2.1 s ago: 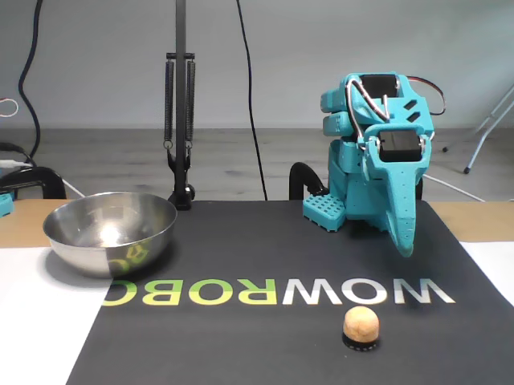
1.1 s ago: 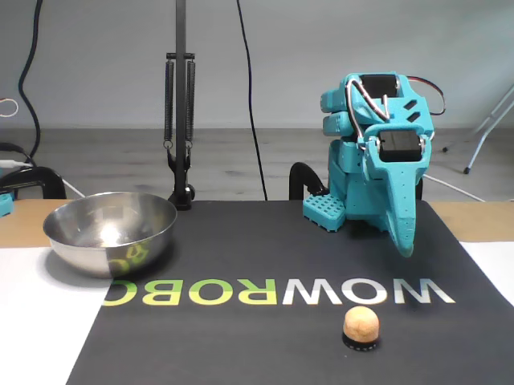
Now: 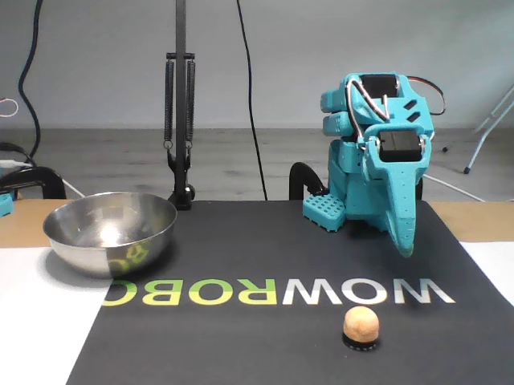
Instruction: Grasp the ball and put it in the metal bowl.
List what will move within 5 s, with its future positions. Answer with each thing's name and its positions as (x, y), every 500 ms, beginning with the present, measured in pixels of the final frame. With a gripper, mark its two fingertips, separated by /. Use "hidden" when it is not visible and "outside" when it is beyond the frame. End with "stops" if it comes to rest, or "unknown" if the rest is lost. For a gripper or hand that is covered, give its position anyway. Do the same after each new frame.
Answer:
gripper: (405, 249)/(405, 249) (405, 249)/(405, 249) (405, 249)/(405, 249) (405, 249)/(405, 249) (405, 249)/(405, 249) (405, 249)/(405, 249) (405, 249)/(405, 249) (403, 244)/(403, 244) (403, 190)/(403, 190) (417, 179)/(417, 179) (424, 225)/(424, 225)

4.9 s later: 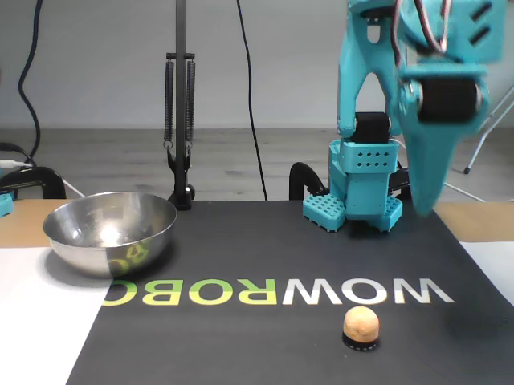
gripper: (424, 218)/(424, 218) (421, 237)/(421, 237) (408, 238)/(408, 238) (396, 258)/(396, 258) (385, 260)/(385, 260) (366, 261)/(382, 264) (357, 262)/(398, 272) (355, 262)/(396, 272) (345, 261)/(388, 273) (340, 264)/(394, 278) (335, 276)/(389, 292)

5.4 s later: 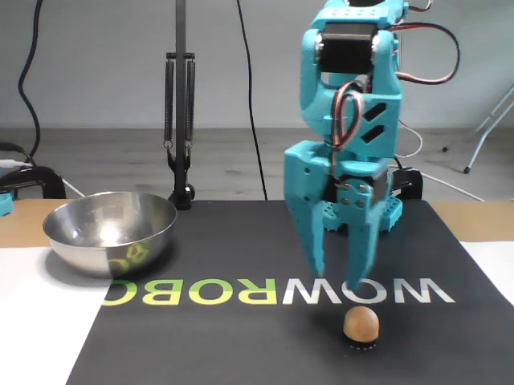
gripper: (324, 279)/(378, 295) (325, 282)/(378, 298) (328, 297)/(382, 313) (328, 297)/(381, 313) (324, 293)/(377, 310) (327, 288)/(381, 304) (344, 291)/(400, 306) (349, 290)/(421, 308) (349, 304)/(422, 323) (348, 312)/(419, 331) (347, 325)/(418, 345)

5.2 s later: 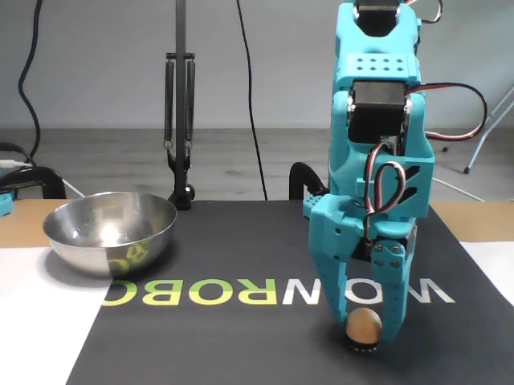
tan ball with black base: (364, 329) (361, 329) (358, 329) (355, 325) (355, 283) (334, 240) (297, 213) (250, 199) (199, 187) (149, 176) (123, 184)
gripper: (347, 326)/(418, 346) (347, 326)/(418, 346) (344, 327)/(401, 343) (339, 325)/(395, 342) (342, 282)/(398, 298) (335, 238)/(388, 253) (296, 212)/(325, 226) (242, 199)/(223, 207) (194, 182)/(158, 185) (156, 175)/(113, 176) (114, 191)/(68, 192)

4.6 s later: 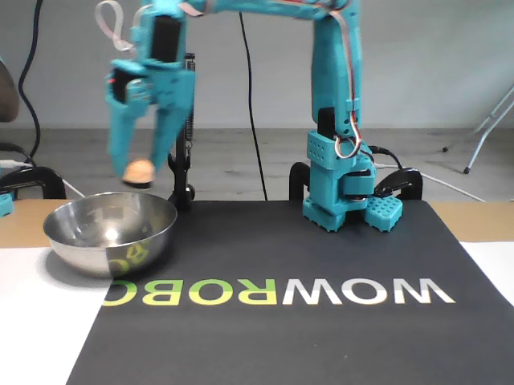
tan ball with black base: (139, 173) (120, 187) (100, 200) (102, 212) (117, 224) (129, 233) stops
gripper: (145, 177)/(101, 178) (109, 197)/(62, 198) (102, 205)/(55, 208) (102, 203)/(46, 205) (102, 202)/(36, 204) (102, 201)/(36, 204) (101, 203)/(52, 205) (101, 203)/(92, 203) (120, 203)/(110, 204) (142, 181)/(133, 182) (208, 184)/(200, 186)

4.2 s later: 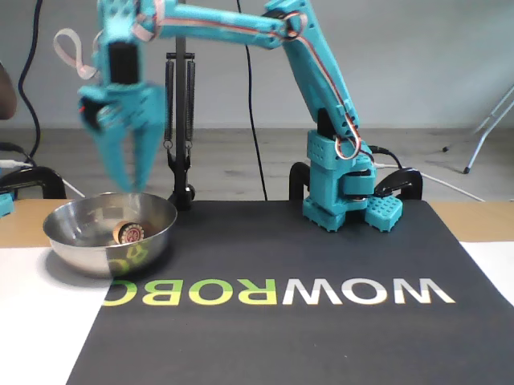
gripper: (134, 193)/(125, 195) (153, 182)/(144, 183) (254, 183)/(249, 185) (343, 192)/(343, 196) (403, 207)/(405, 211) (412, 251)/(415, 254) (414, 252)/(417, 250) (414, 245)/(416, 238) (414, 223)/(416, 214) (400, 246)/(402, 239) (397, 251)/(399, 245)

